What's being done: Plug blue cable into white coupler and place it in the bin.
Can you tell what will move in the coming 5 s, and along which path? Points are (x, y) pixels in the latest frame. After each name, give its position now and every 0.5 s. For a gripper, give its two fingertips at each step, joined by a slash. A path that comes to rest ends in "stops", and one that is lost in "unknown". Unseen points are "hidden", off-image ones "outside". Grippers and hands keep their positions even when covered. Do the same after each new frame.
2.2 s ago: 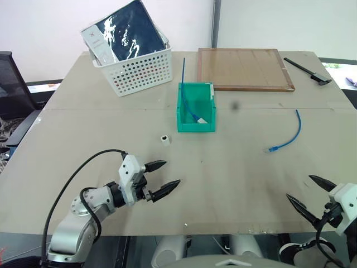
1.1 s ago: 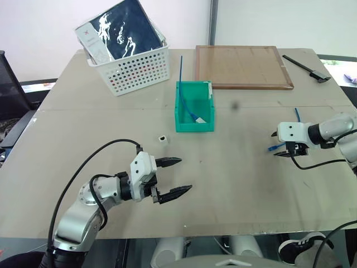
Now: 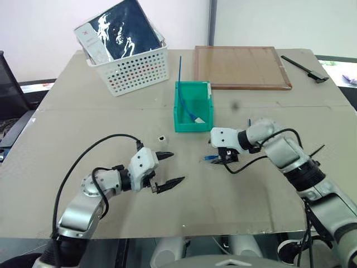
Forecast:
blue network cable: (237, 147) (238, 148) (238, 146) (253, 126) (256, 119) (256, 118) (257, 113) (259, 110) (261, 110) (264, 106) (243, 97)
white coupler: (163, 141) (164, 140) (164, 140) hidden hidden hidden hidden hidden (160, 142) (165, 144) (181, 151)
left gripper: (174, 154)/(185, 177) (194, 148)/(202, 170) (205, 153)/(208, 160) (221, 139)/(222, 143) (222, 132)/(224, 136) (221, 131)/(224, 135) (219, 130)/(223, 138) (175, 129)/(184, 142) (149, 130)/(161, 145) (164, 137)/(171, 148) (184, 150)/(187, 156)
right gripper: (208, 142)/(210, 162) (254, 155)/(243, 184) (267, 159)/(251, 187) (252, 155)/(239, 161) (232, 134)/(226, 134) (225, 127)/(221, 126) (225, 127)/(222, 127) (228, 127)/(225, 127) (230, 128)/(227, 128) (231, 127)/(229, 129) (221, 131)/(220, 135)

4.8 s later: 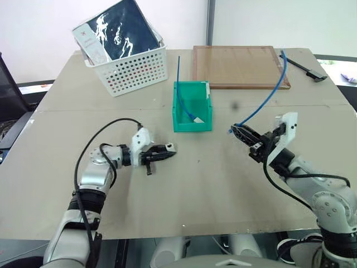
blue network cable: (269, 97) (204, 98) (185, 112) (188, 114) (191, 112) (195, 111) (192, 112) (191, 113) (190, 114) (180, 124) (182, 125)
white coupler: (171, 148) (198, 156) (203, 158) (203, 158) (204, 158) (205, 159) (204, 159) stops
left gripper: (173, 147)/(177, 152) (199, 154)/(202, 161) (204, 156)/(207, 162) (205, 156)/(207, 163) (206, 156)/(208, 163) (206, 157)/(209, 164) (206, 157)/(209, 164) stops
right gripper: (234, 124)/(231, 127) (203, 142)/(203, 148) (198, 148)/(199, 154) (200, 148)/(200, 153) (202, 146)/(203, 151) (205, 145)/(205, 150) (203, 147)/(204, 152) (202, 148)/(203, 153) (201, 149)/(202, 154) (199, 151)/(200, 156) (199, 152)/(199, 158)

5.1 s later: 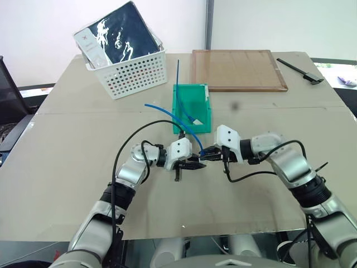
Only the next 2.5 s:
blue network cable: (183, 125) (174, 121) (146, 60) (160, 70) (171, 85) (183, 90)
white coupler: (202, 161) (200, 160) (191, 106) (193, 104) (195, 110) (201, 112)
left gripper: (204, 159)/(206, 166) (201, 158)/(205, 165) (195, 108)/(198, 111) (186, 108)/(193, 114) (173, 116)/(186, 126) (172, 131)/(185, 146)
right gripper: (199, 152)/(199, 158) (216, 137)/(210, 157) (257, 140)/(239, 156) (265, 138)/(245, 153) (269, 138)/(249, 153) (273, 141)/(255, 156)

